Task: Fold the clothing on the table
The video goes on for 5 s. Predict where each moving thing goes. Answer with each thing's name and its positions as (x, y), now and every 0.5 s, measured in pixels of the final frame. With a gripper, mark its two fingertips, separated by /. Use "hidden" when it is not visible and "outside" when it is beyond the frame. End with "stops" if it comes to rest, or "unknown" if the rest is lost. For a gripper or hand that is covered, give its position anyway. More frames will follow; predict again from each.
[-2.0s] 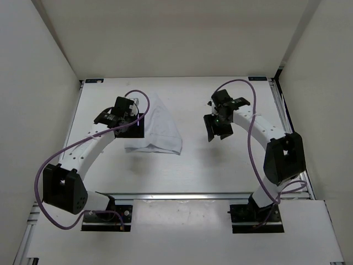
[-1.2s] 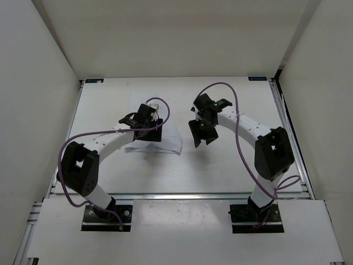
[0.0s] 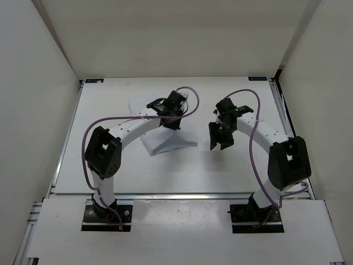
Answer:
white cloth garment: (163, 128) (196, 124) (177, 145) (168, 156) (168, 157) (171, 152) (182, 151) (193, 131) (195, 98) (189, 143) (191, 147)
robot's left gripper: (176, 128)/(176, 128) (178, 103)/(178, 103) (145, 173)/(145, 173) (142, 178)/(142, 178) (144, 179)/(144, 179) (142, 174)/(142, 174) (153, 155)/(153, 155) (155, 99)/(155, 99) (154, 86)/(154, 86) (148, 175)/(148, 175) (159, 150)/(159, 150)
robot's right gripper: (211, 149)/(221, 149) (238, 144)/(247, 147) (221, 148)/(230, 150) (201, 166)/(208, 167) (195, 168)/(199, 170) (199, 166)/(199, 166) (212, 157)/(212, 157) (231, 107)/(231, 107) (234, 91)/(234, 91) (223, 175)/(223, 175) (222, 163)/(222, 163)

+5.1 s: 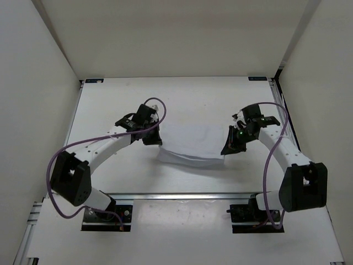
white cloth garment: (192, 145) (192, 136) (191, 131) (190, 131) (190, 131) (189, 132) (185, 134) (185, 135) (187, 139) (192, 144) (195, 148)
robot's left gripper: (161, 143)/(161, 143) (162, 129)/(162, 129) (150, 116)/(158, 113) (165, 127)/(165, 127) (165, 136)/(165, 136) (160, 141)/(160, 141) (158, 142)/(158, 142) (157, 143)/(157, 143) (145, 121)/(147, 121) (154, 140)/(154, 140) (169, 144)/(169, 144)
robot's right gripper: (222, 153)/(222, 153) (222, 134)/(222, 134) (222, 114)/(225, 116) (204, 125)/(204, 125) (215, 125)/(218, 126) (221, 128)/(228, 130) (209, 129)/(215, 131) (206, 131)/(206, 131) (213, 138)/(213, 138) (216, 146)/(216, 146) (229, 146)/(229, 146)

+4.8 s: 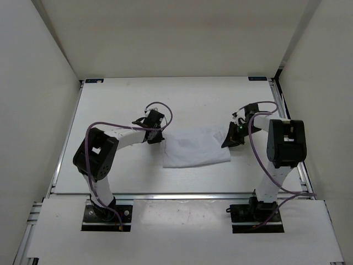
white cloth garment: (196, 148) (193, 147) (187, 148) (183, 149) (182, 149) stops
robot's left gripper: (160, 141)/(160, 141) (172, 145)/(172, 145) (171, 145)/(171, 145) (167, 145)/(167, 145) (163, 143)/(163, 143) (162, 145)/(162, 145) (162, 146)/(162, 146) (162, 146)/(162, 146) (153, 137)/(153, 137) (161, 141)/(161, 141) (163, 157)/(163, 157)
robot's right gripper: (223, 147)/(223, 147) (217, 139)/(217, 139) (187, 139)/(187, 139) (172, 140)/(178, 141) (180, 133)/(180, 134) (185, 152)/(185, 152) (178, 155)/(178, 155) (166, 157)/(166, 157) (164, 165)/(164, 165) (181, 134)/(181, 134) (196, 148)/(196, 148)

